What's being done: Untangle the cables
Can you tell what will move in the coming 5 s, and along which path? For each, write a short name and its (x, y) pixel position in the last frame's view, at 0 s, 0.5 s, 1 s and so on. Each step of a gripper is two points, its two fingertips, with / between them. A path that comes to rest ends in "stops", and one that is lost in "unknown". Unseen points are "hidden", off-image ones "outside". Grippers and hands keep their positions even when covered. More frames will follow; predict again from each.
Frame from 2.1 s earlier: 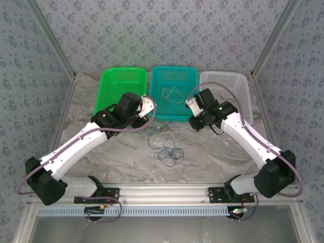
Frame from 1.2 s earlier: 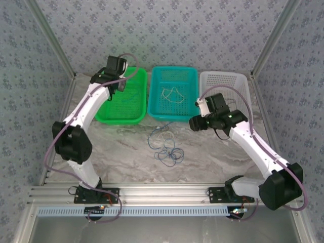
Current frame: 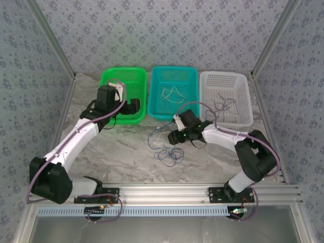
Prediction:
white cable: (165, 137) (165, 136) (166, 134) (168, 131) (170, 129) (172, 127) (178, 125) stops
dark purple cable: (172, 154) (172, 154) (172, 152) (171, 148) (173, 147) (174, 145) (181, 146) (182, 146) (180, 147) stops
robot's left gripper: (120, 102)/(137, 102) (120, 103)/(137, 103) (129, 105)/(145, 106) (158, 111)/(168, 119) (167, 119)/(171, 123) (163, 118)/(165, 119) (158, 120)/(159, 121) (155, 116)/(165, 121) (166, 115)/(175, 121) (174, 113)/(181, 118) (169, 116)/(176, 119)
robot's right gripper: (170, 139)/(179, 136) (170, 133)/(172, 132) (170, 126)/(171, 126) (173, 121)/(174, 121) (176, 119)/(176, 119) (179, 118)/(179, 118) (188, 114)/(188, 114) (187, 117)/(187, 117) stops

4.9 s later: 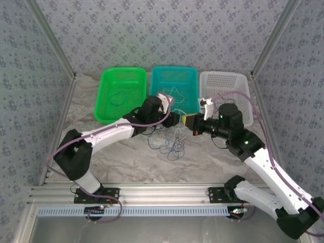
white cable: (177, 126) (178, 122) (179, 122) (180, 123) (175, 129) (171, 130) (169, 125) (167, 124) (166, 123) (165, 120) (165, 113)
dark purple cable: (177, 146) (182, 146) (188, 147) (194, 147) (193, 148) (191, 148) (190, 149) (187, 149) (183, 150) (180, 151) (178, 150)
robot's left gripper: (172, 114)/(179, 117) (160, 121)/(164, 122) (149, 124)/(152, 125) (145, 122)/(148, 122) (155, 117)/(157, 118) (160, 107)/(162, 108) (166, 92)/(168, 93) (169, 82)/(170, 84) (170, 83)/(172, 84) (170, 82)/(172, 84) (168, 73)/(170, 74)
robot's right gripper: (183, 118)/(183, 118) (189, 116)/(189, 116) (204, 116)/(204, 115) (207, 118)/(208, 118) (199, 129)/(202, 129) (192, 132)/(204, 133) (182, 142)/(195, 140) (186, 147)/(200, 146) (181, 145)/(193, 144) (178, 143)/(189, 143) (186, 143)/(187, 143)

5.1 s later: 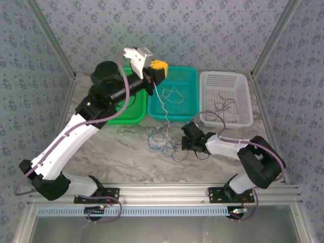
white cable: (165, 111) (160, 106) (160, 106) (160, 106) (160, 106) (148, 86) (145, 70) (169, 76) (166, 84) (179, 90) (175, 94)
dark purple cable: (178, 150) (168, 148) (168, 148) (168, 148) (168, 148) (168, 147) (169, 146) (173, 145) (178, 144) (181, 139) (179, 144)
robot's left gripper: (166, 65)/(167, 66) (168, 53)/(170, 55) (168, 54)/(170, 55) (168, 54)/(170, 55) (168, 54)/(170, 55) (162, 33)/(163, 34) (156, 1)/(158, 2) (174, 28)/(176, 29) (178, 56)/(181, 56) (174, 74)/(186, 75) (161, 82)/(177, 84)
robot's right gripper: (186, 144)/(187, 144) (180, 145)/(190, 145) (176, 148)/(189, 145) (169, 147)/(181, 142) (164, 142)/(170, 139) (170, 145)/(171, 145) (174, 148)/(174, 148) (177, 145)/(177, 145) (182, 147)/(183, 146) (184, 139)/(184, 139) (185, 140)/(186, 140)

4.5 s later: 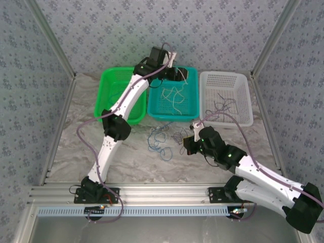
white cable: (179, 90) (175, 94) (172, 99) (172, 99) (171, 99) (171, 99) (172, 97) (165, 97) (158, 98) (154, 98) (153, 98)
dark purple cable: (181, 139) (179, 144) (178, 149) stops
robot's left gripper: (174, 74)/(186, 75) (161, 82)/(177, 84) (157, 86)/(173, 91) (158, 86)/(174, 92) (159, 87)/(174, 94) (160, 89)/(174, 96) (157, 92)/(172, 98) (147, 84)/(163, 91) (149, 86)/(165, 92) (124, 84)/(141, 81) (117, 93)/(132, 88)
robot's right gripper: (184, 139)/(184, 139) (185, 140)/(186, 140) (184, 142)/(190, 141) (182, 121)/(196, 118) (176, 102)/(187, 96) (178, 96)/(180, 95) (181, 87)/(181, 87) (181, 98)/(184, 97) (179, 96)/(188, 92) (162, 103)/(171, 98) (155, 100)/(163, 95)

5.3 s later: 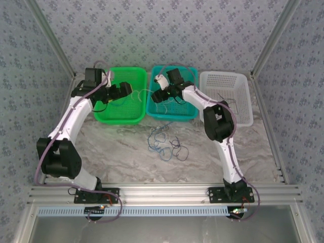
white cable: (151, 98) (151, 96) (154, 95) (163, 94) (168, 99) (170, 103) stops
dark purple cable: (179, 149) (179, 149) (179, 149) (179, 149) (179, 149) (179, 149) (179, 149) (181, 144) (184, 136) (188, 128) (189, 127)
robot's left gripper: (115, 96)/(130, 90) (111, 97)/(125, 90) (111, 97)/(125, 91) (111, 99)/(125, 92) (111, 101)/(125, 94) (122, 110)/(137, 107) (128, 112)/(143, 109) (127, 108)/(143, 106) (128, 105)/(144, 102) (139, 103)/(154, 102) (170, 108)/(180, 114)
robot's right gripper: (153, 97)/(160, 93) (155, 92)/(156, 92) (159, 94)/(160, 94) (169, 83)/(170, 83) (173, 96)/(180, 94) (173, 107)/(183, 103) (177, 136)/(186, 134) (176, 139)/(182, 138) (182, 129)/(182, 129) (192, 116)/(193, 116) (192, 116)/(193, 116)

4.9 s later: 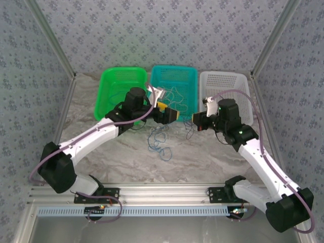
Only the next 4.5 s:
dark purple cable: (189, 127) (189, 127) (193, 126) (197, 122) (197, 122) (193, 126) (192, 127) (198, 125) (199, 121) (200, 118)
robot's left gripper: (167, 107)/(178, 113) (179, 108)/(188, 113) (183, 114)/(187, 116) (179, 119)/(179, 119) (171, 107)/(183, 111) (181, 107)/(190, 114) (185, 107)/(193, 115) (187, 107)/(196, 113) (186, 114)/(192, 117) (184, 119)/(188, 121)
robot's right gripper: (192, 116)/(193, 116) (192, 115)/(192, 115) (194, 114)/(194, 114) (203, 109)/(203, 109) (201, 112)/(201, 112) (196, 114)/(197, 114) (194, 114)/(195, 114) (197, 111)/(197, 111) (199, 107)/(200, 107) (205, 106)/(205, 106)

